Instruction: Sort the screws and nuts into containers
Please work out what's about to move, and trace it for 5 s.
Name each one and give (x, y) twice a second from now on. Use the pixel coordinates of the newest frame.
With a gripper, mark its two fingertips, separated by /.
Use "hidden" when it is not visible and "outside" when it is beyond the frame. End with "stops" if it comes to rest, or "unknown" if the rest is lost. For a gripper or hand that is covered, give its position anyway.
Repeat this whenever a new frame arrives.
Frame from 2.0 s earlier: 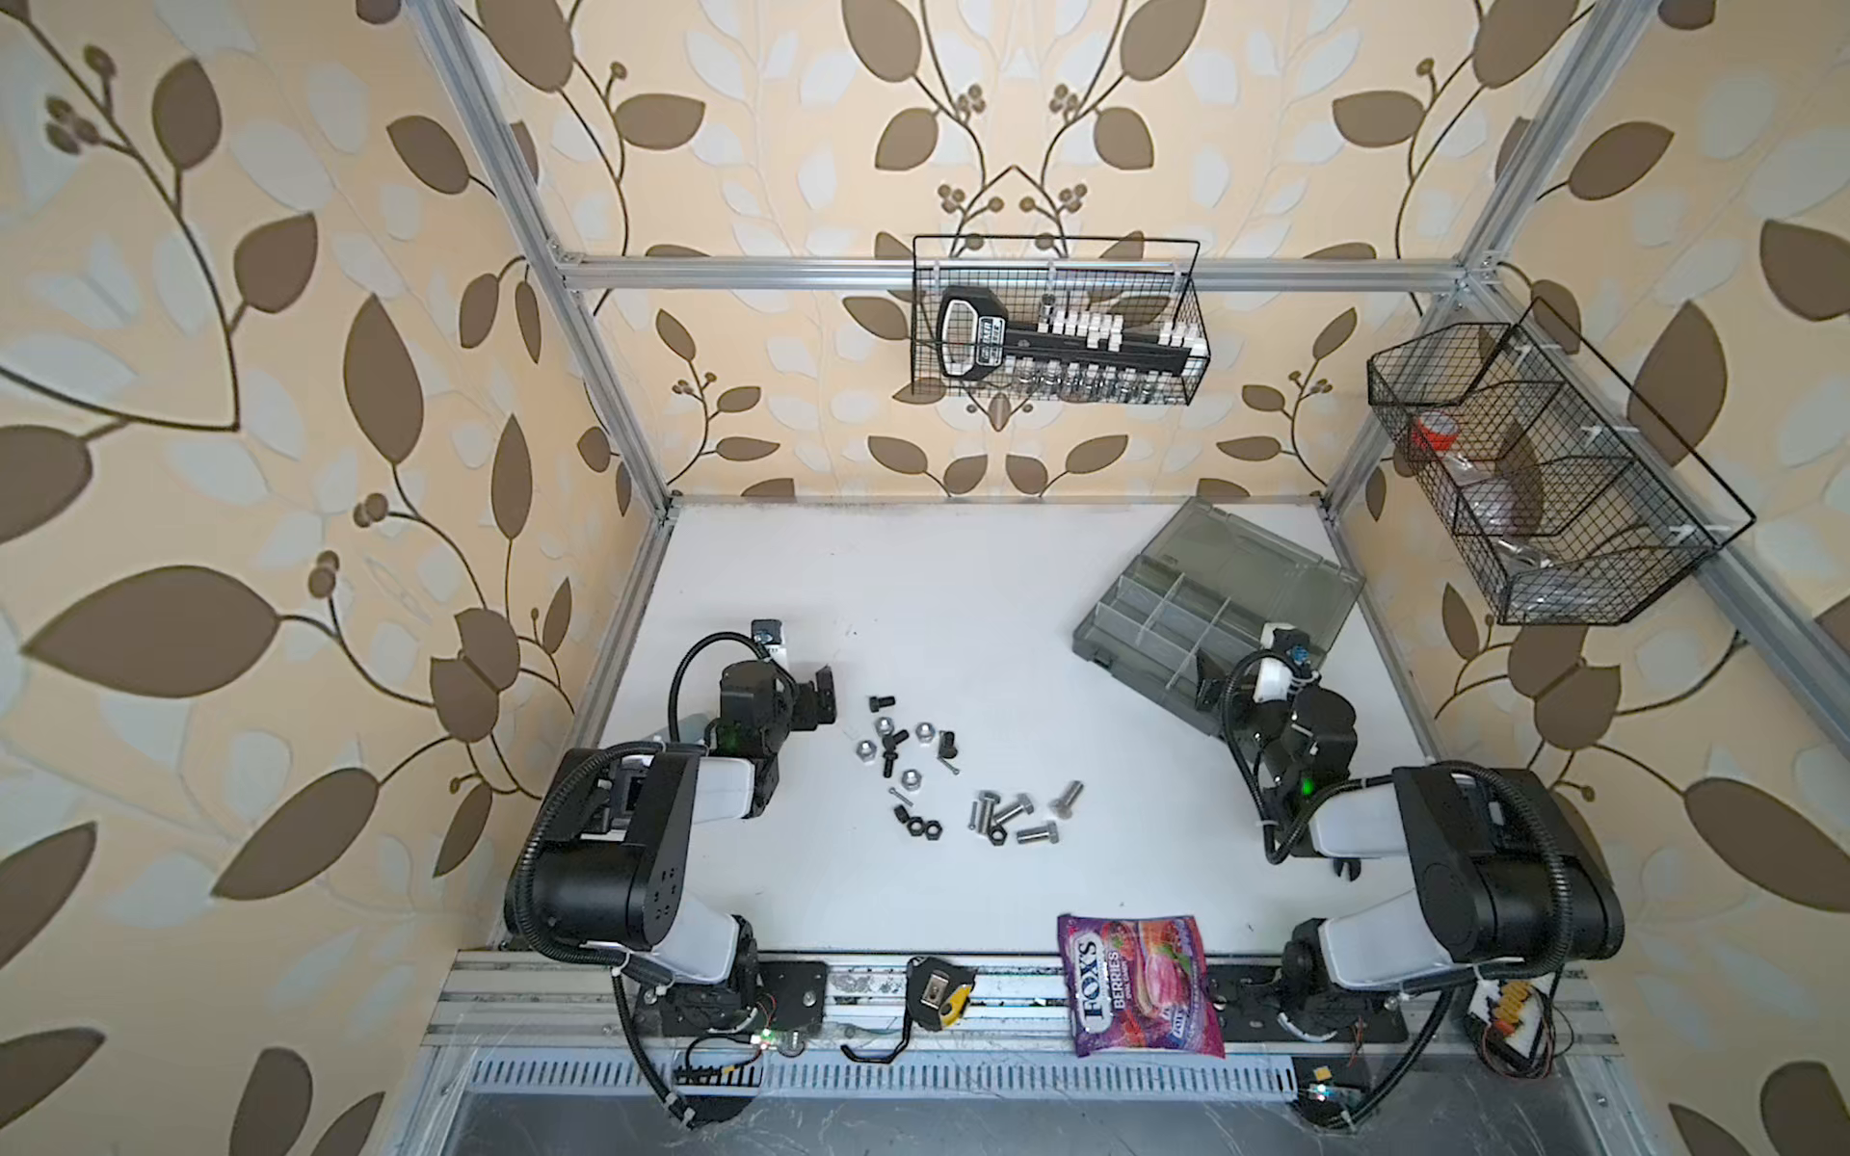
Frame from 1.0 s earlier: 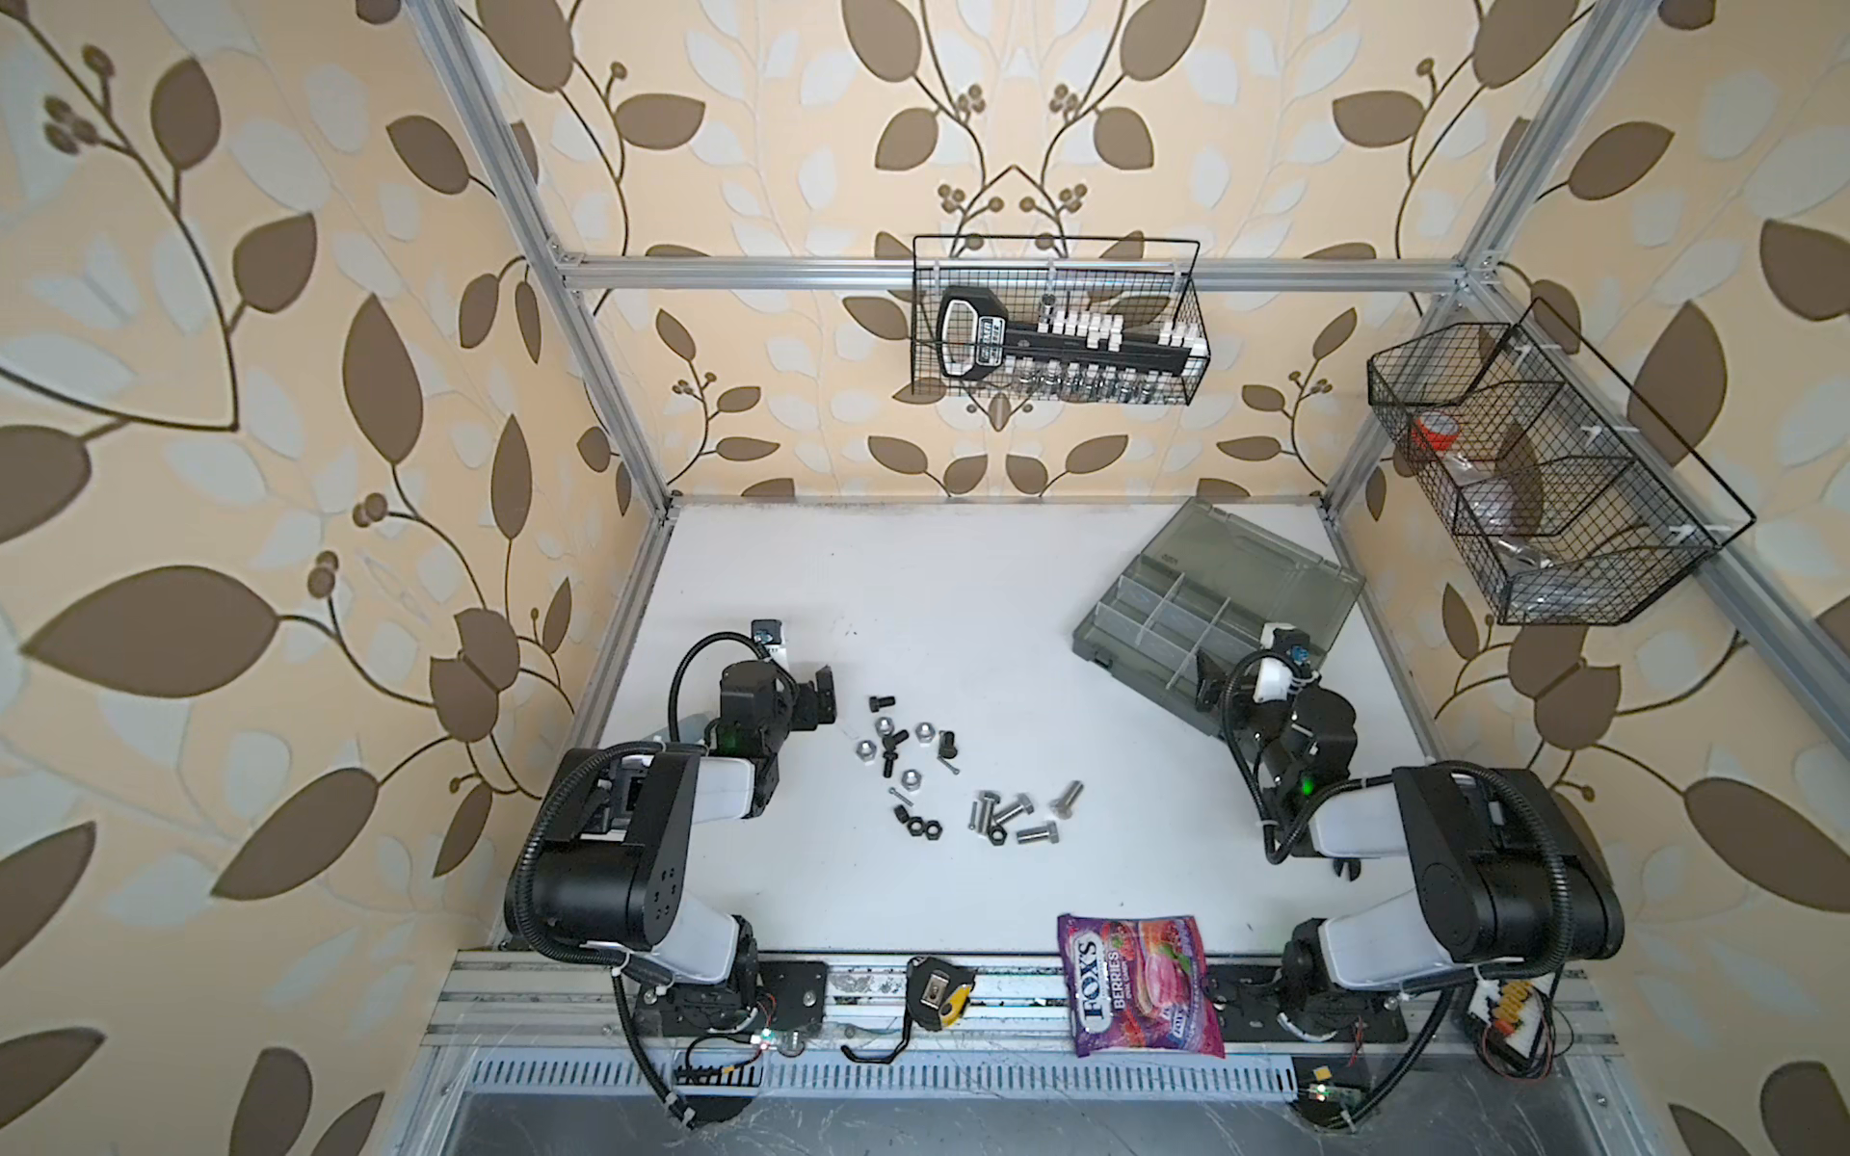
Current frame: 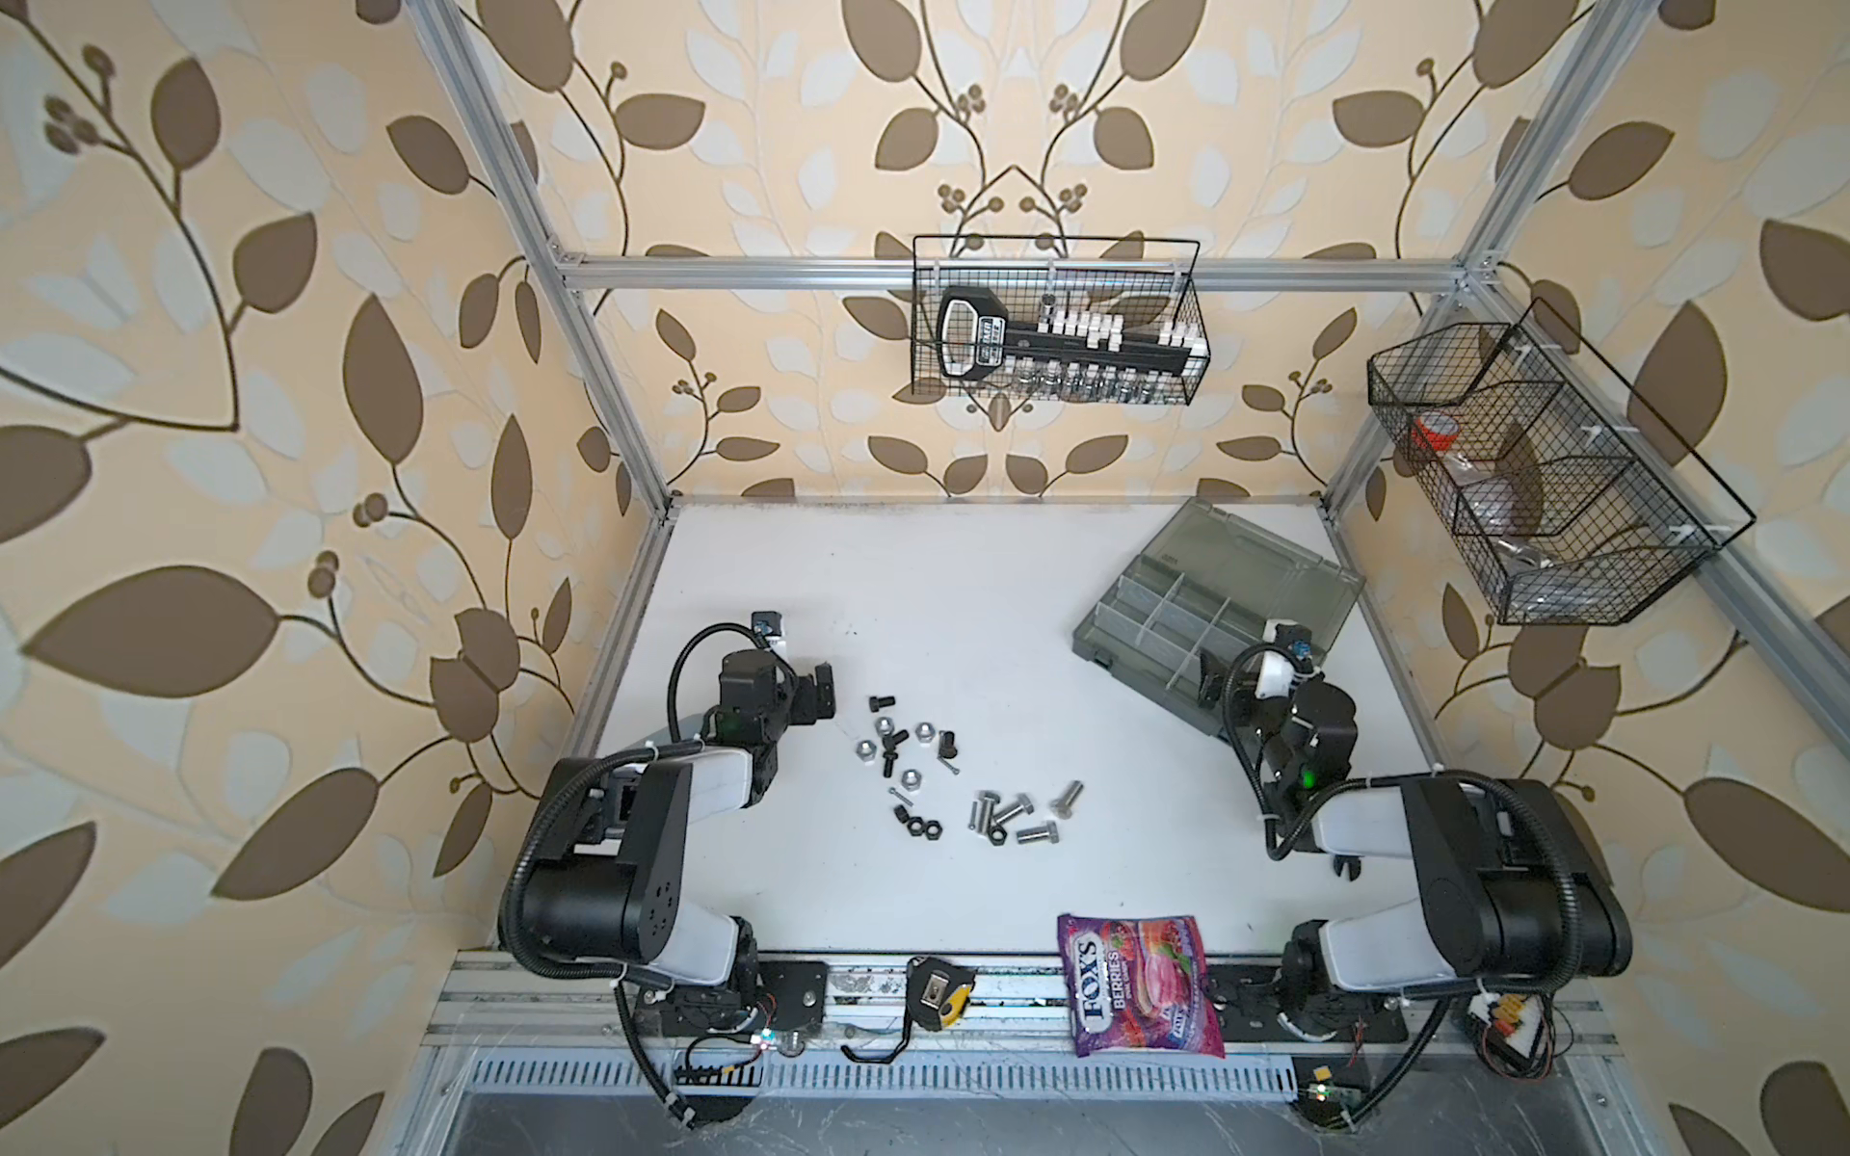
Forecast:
robot's left gripper: (757, 670)/(824, 668) (736, 649)/(806, 635) (752, 670)/(815, 643) stops
robot's right gripper: (1203, 653)/(1273, 654) (1242, 613)/(1313, 640) (1127, 689)/(1200, 707) (1063, 788)/(1114, 792) (1050, 792)/(1088, 795) (1038, 788)/(1064, 789) (1046, 793)/(1065, 793) (1056, 789)/(1065, 789) (1169, 686)/(1178, 689) (1243, 681)/(1252, 686) (1240, 688)/(1249, 692)

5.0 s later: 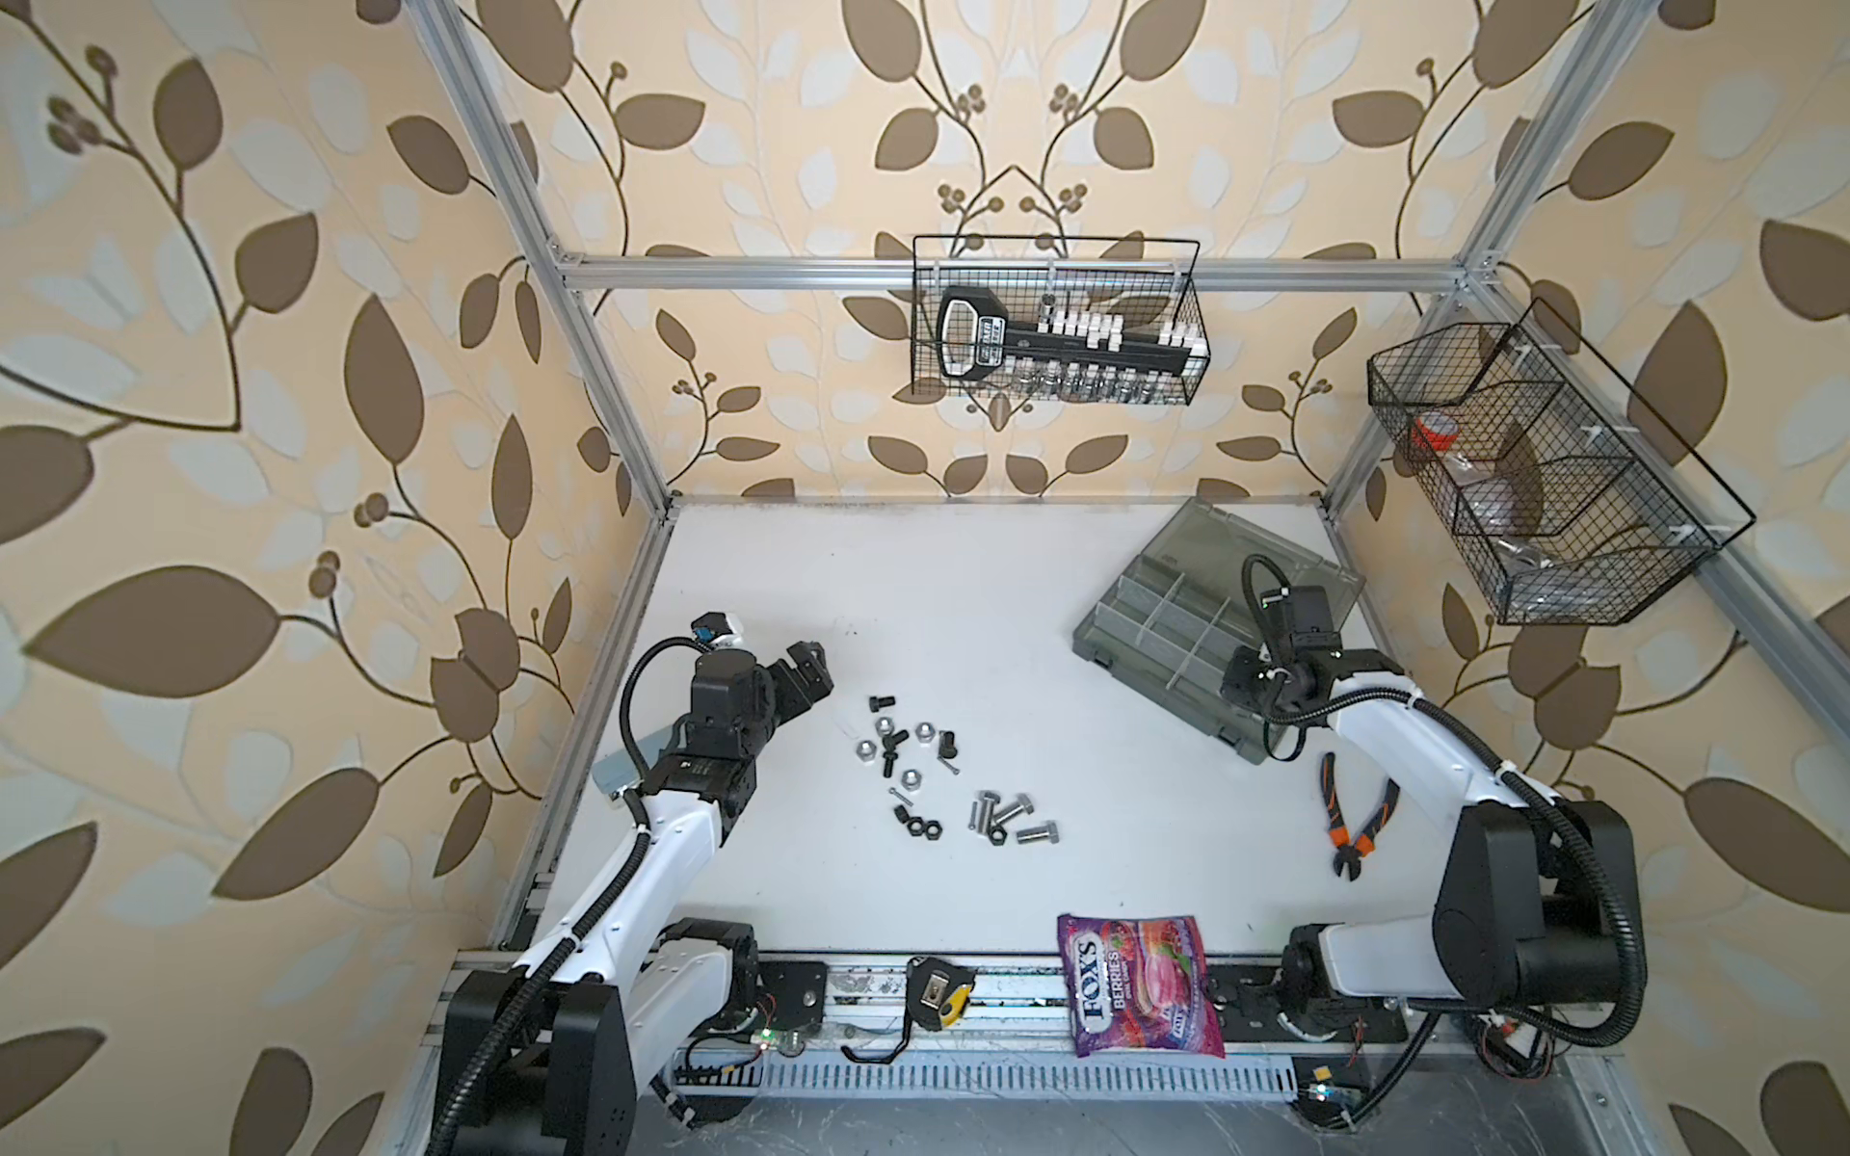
robot's right gripper: (1240, 688)/(1249, 692) (1245, 706)/(1254, 710) (1243, 712)/(1264, 721) (1226, 689)/(1253, 699) (1068, 760)/(1094, 757) (1031, 816)/(1071, 790) (1033, 849)/(1074, 815) (1038, 844)/(1077, 814) (1036, 824)/(1064, 804) (1029, 816)/(1058, 796) (1022, 806)/(1041, 793)

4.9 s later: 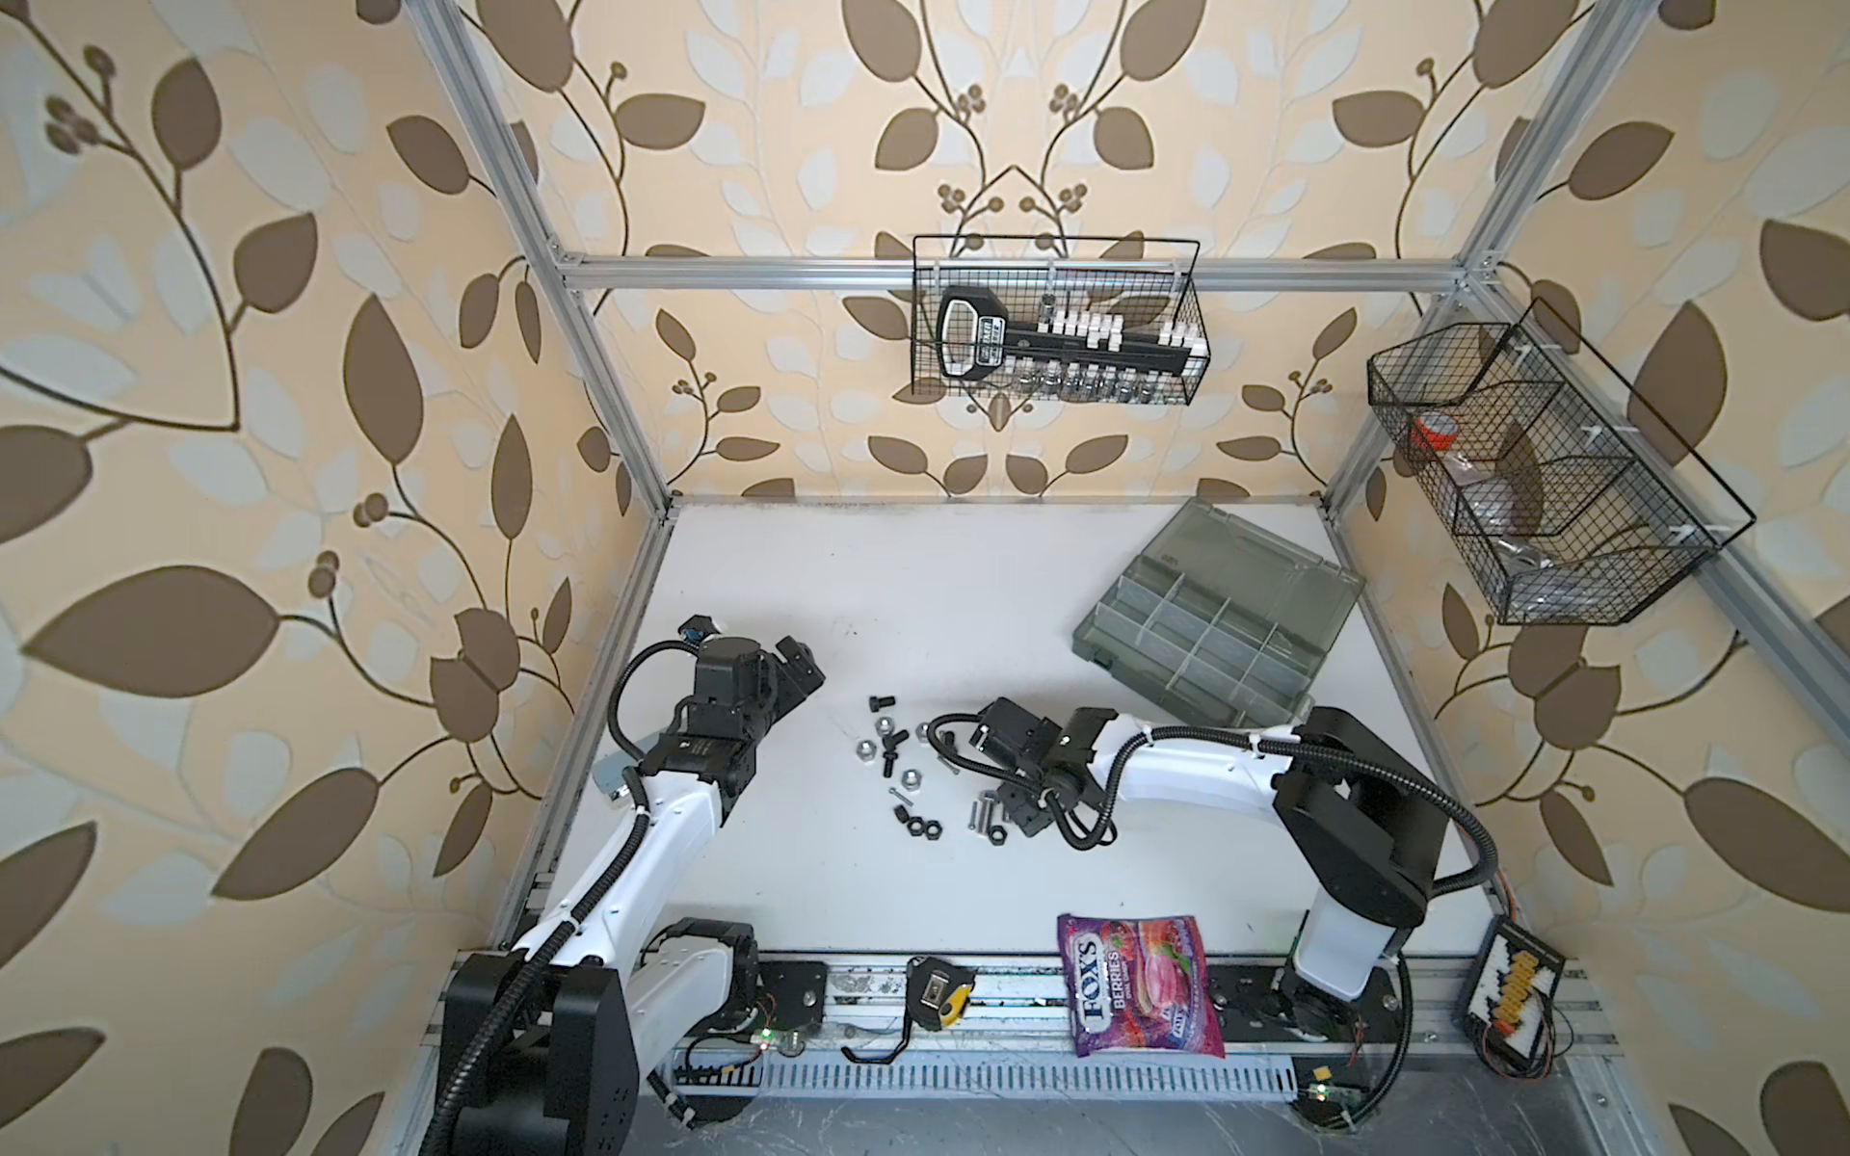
robot's right gripper: (1023, 808)/(1044, 792) (1025, 804)/(1034, 798) (1065, 741)/(1075, 738) (1218, 681)/(1228, 684) (1270, 689)/(1279, 694) (1264, 710)/(1273, 714) (1258, 721)/(1268, 727) (1254, 711)/(1275, 723) (1161, 683)/(1187, 690) (1048, 795)/(1074, 790) (1006, 810)/(1033, 803)

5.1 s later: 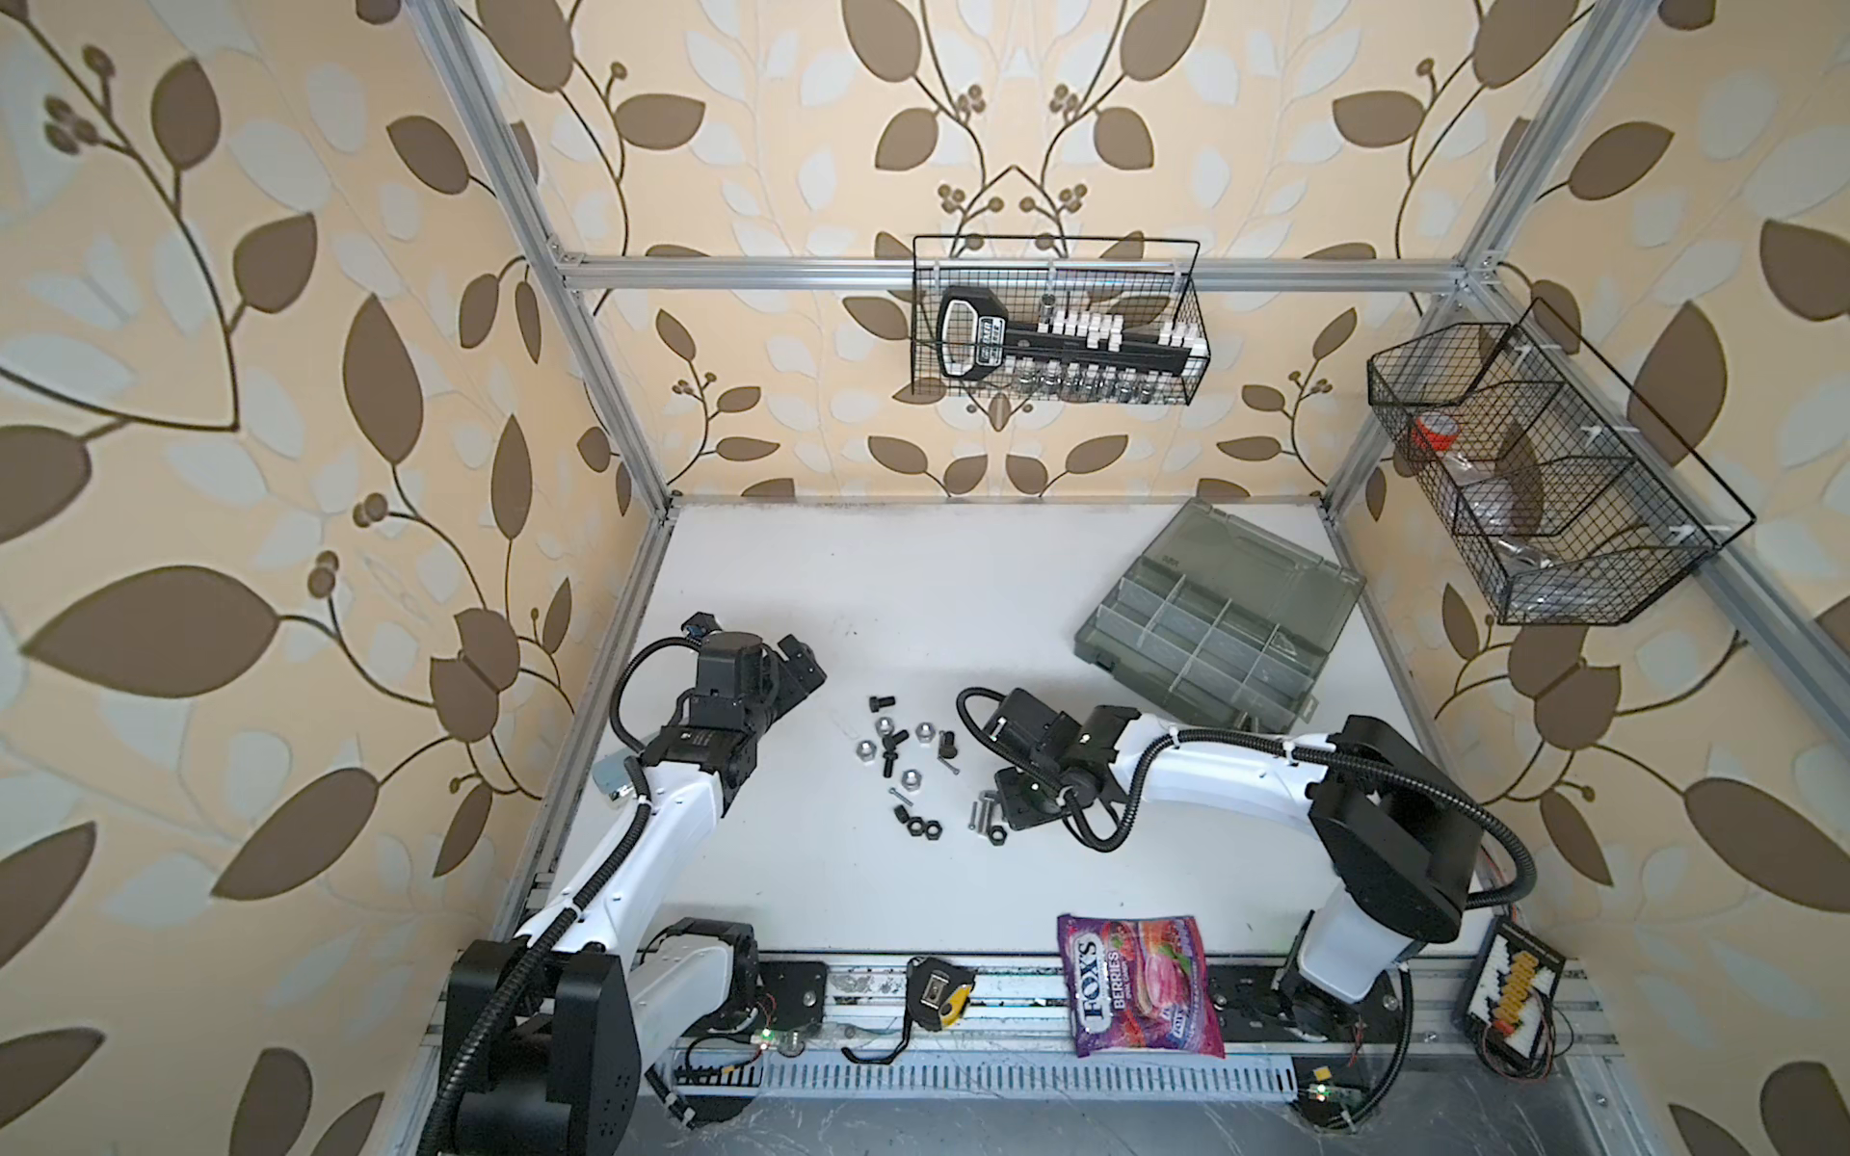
robot's right gripper: (1005, 811)/(1031, 804) (1000, 809)/(1025, 803) (1011, 799)/(1019, 797) (1069, 740)/(1078, 740) (1191, 689)/(1199, 693) (1219, 679)/(1227, 683) (1216, 691)/(1224, 696) (1214, 703)/(1221, 707) (1208, 697)/(1227, 709) (1196, 660)/(1223, 673) (1042, 747)/(1083, 743)

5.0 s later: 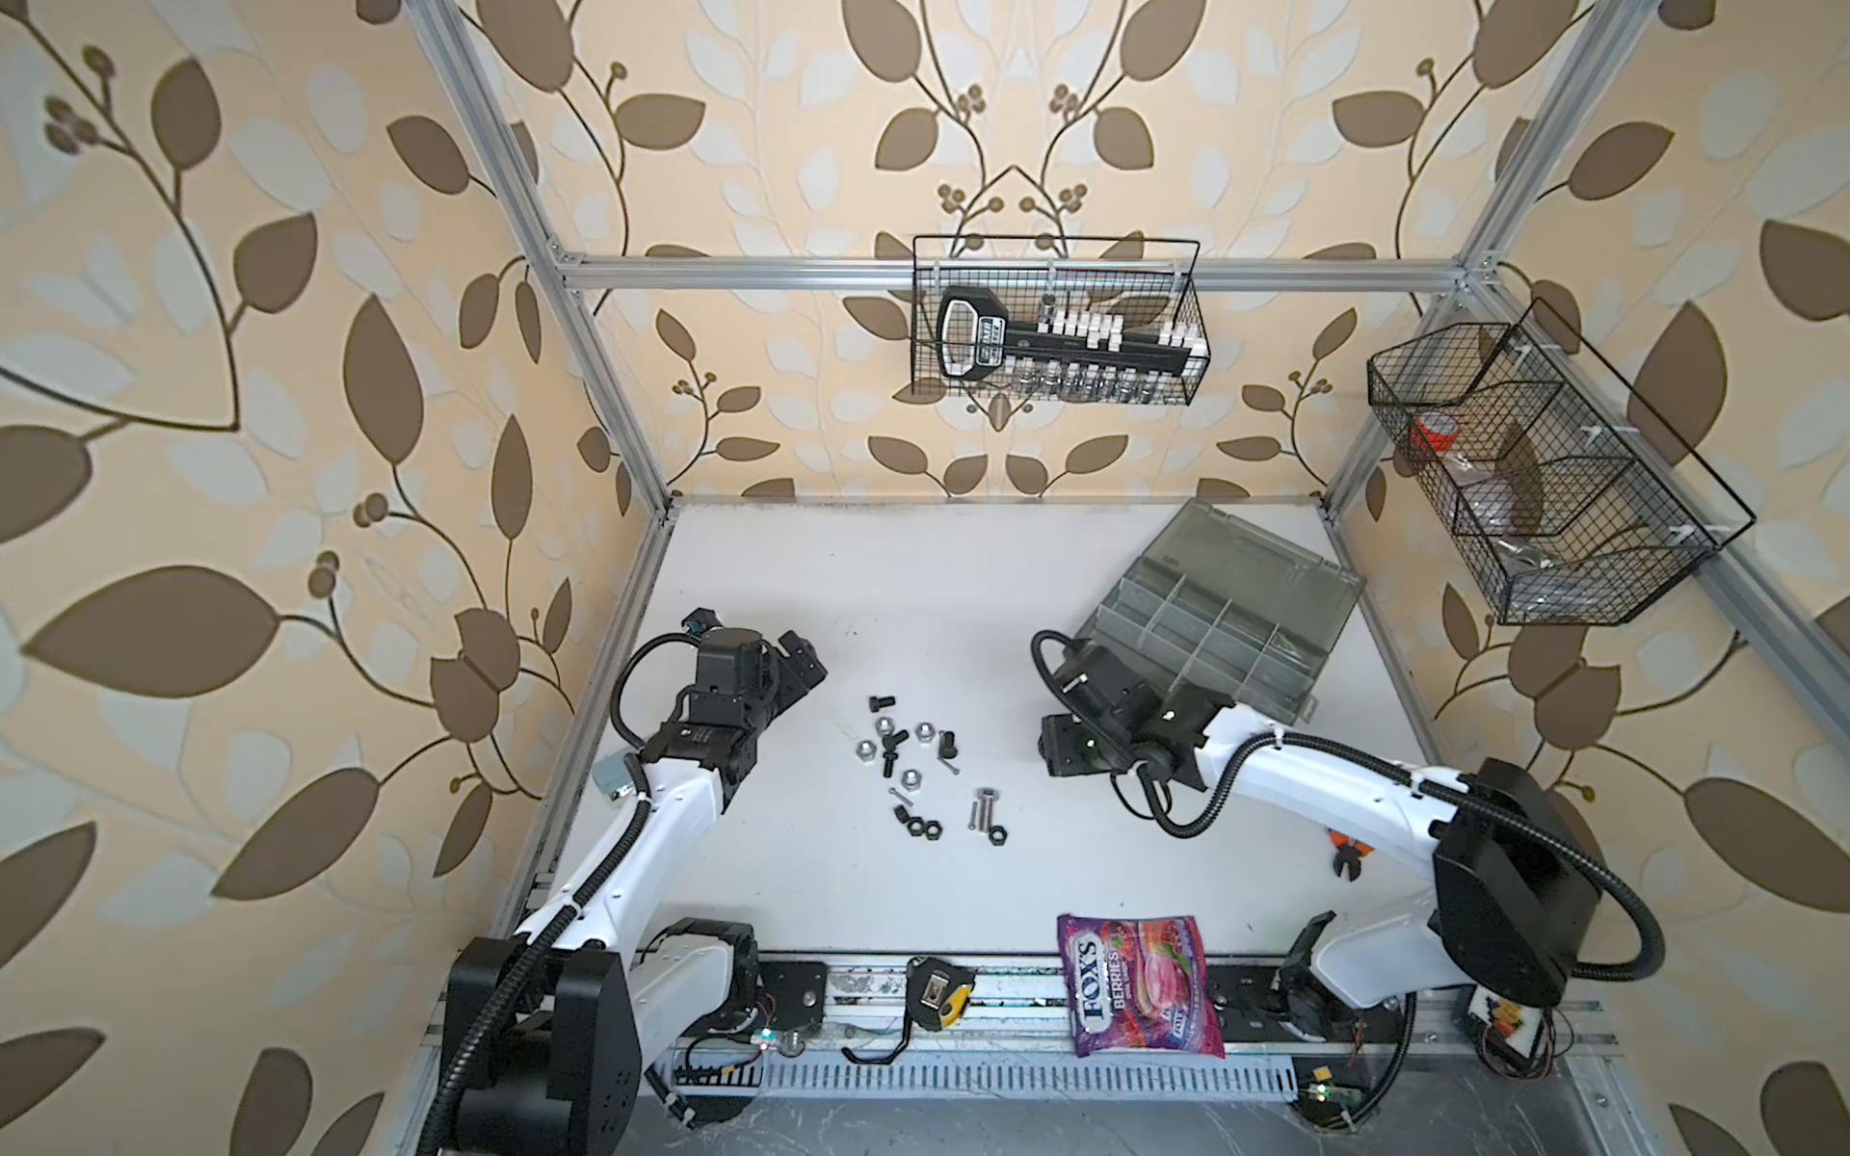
robot's right gripper: (1042, 747)/(1083, 743) (978, 813)/(1017, 797) (979, 828)/(1012, 813) (975, 819)/(999, 808) (983, 800)/(999, 794) (999, 792)/(1014, 785) (1035, 775)/(1044, 772) (1153, 683)/(1163, 685) (1197, 669)/(1206, 673) (1198, 676)/(1207, 680) (1196, 689)/(1204, 694)

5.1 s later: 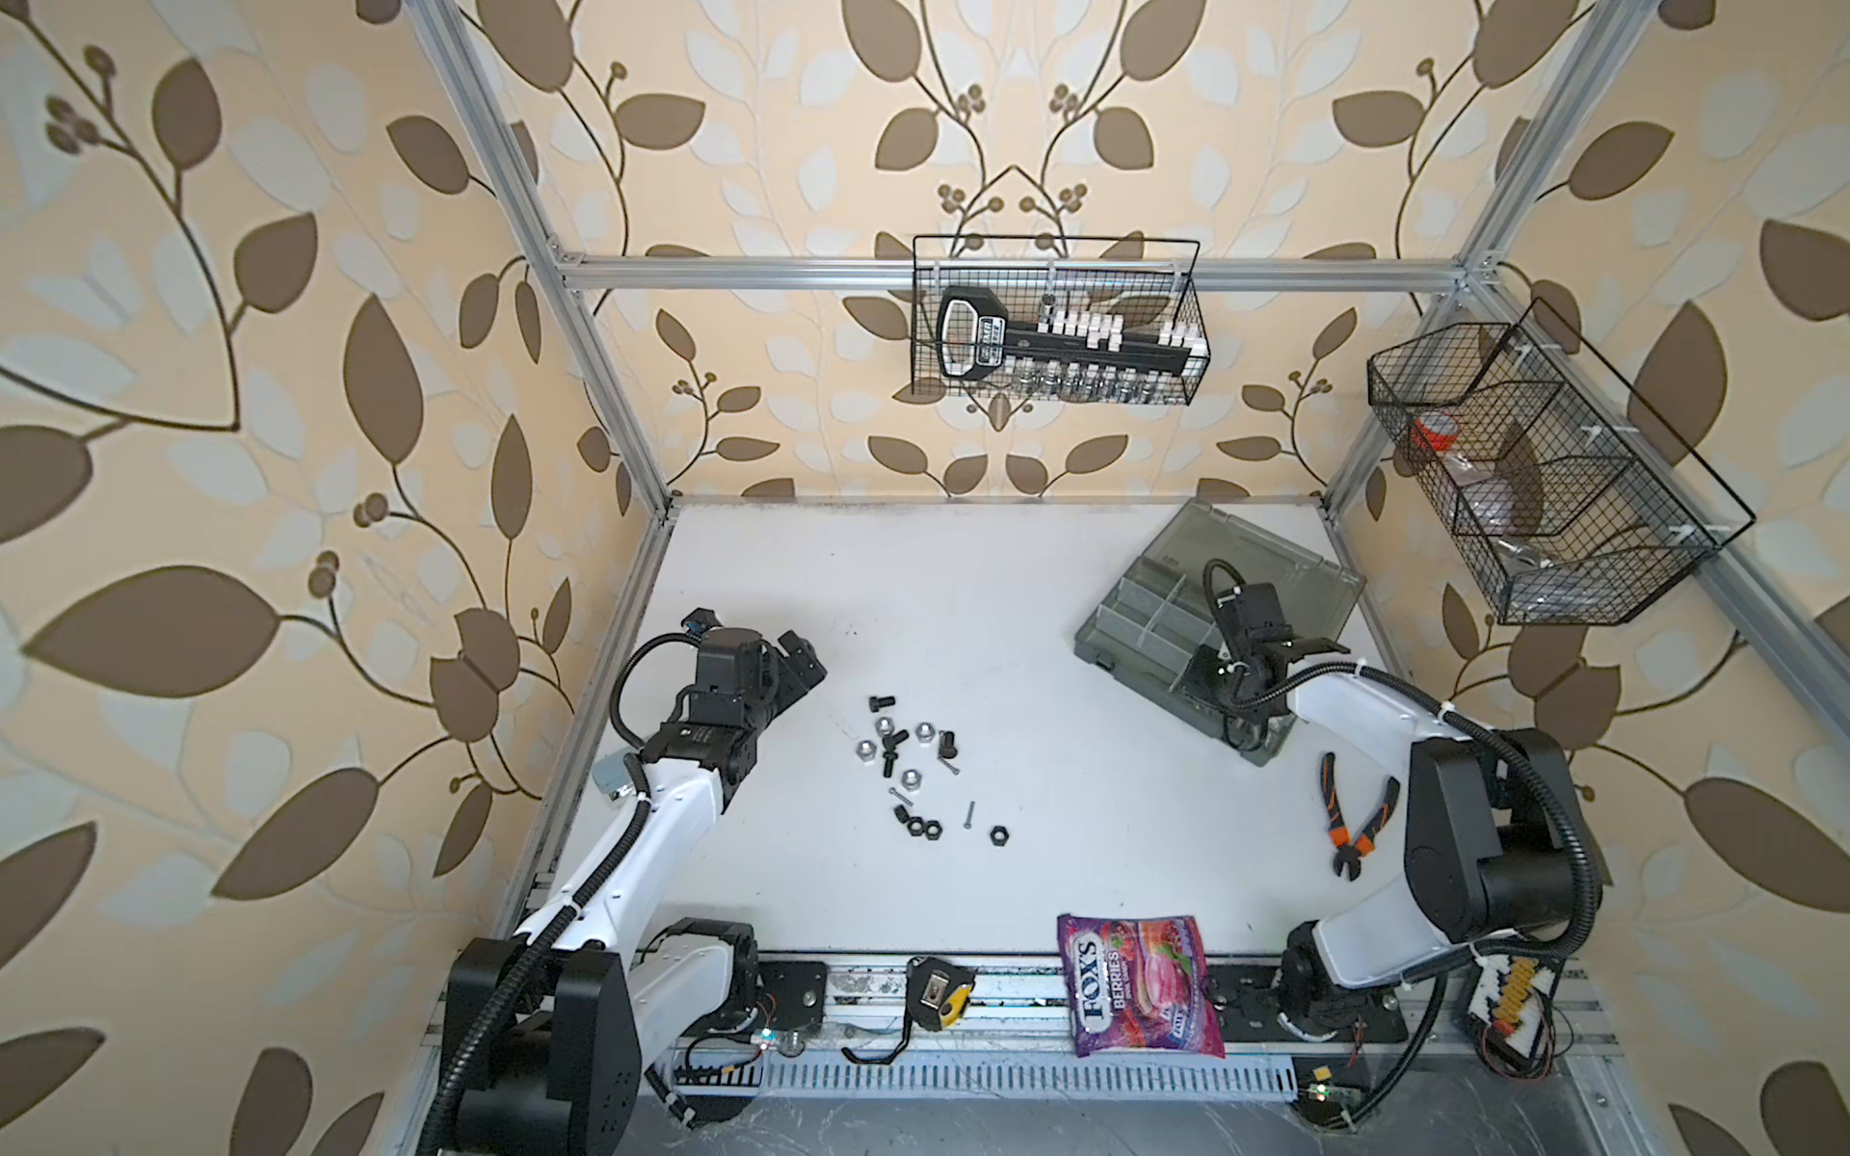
robot's right gripper: (1196, 690)/(1204, 694) (1185, 685)/(1209, 697) (1171, 656)/(1200, 666) (1046, 726)/(1077, 723) (992, 810)/(1023, 795) (991, 851)/(1022, 831) (989, 848)/(1015, 831) (993, 845)/(1014, 831) (997, 839)/(1010, 832) (1017, 813)/(1030, 808) (1159, 694)/(1173, 696)

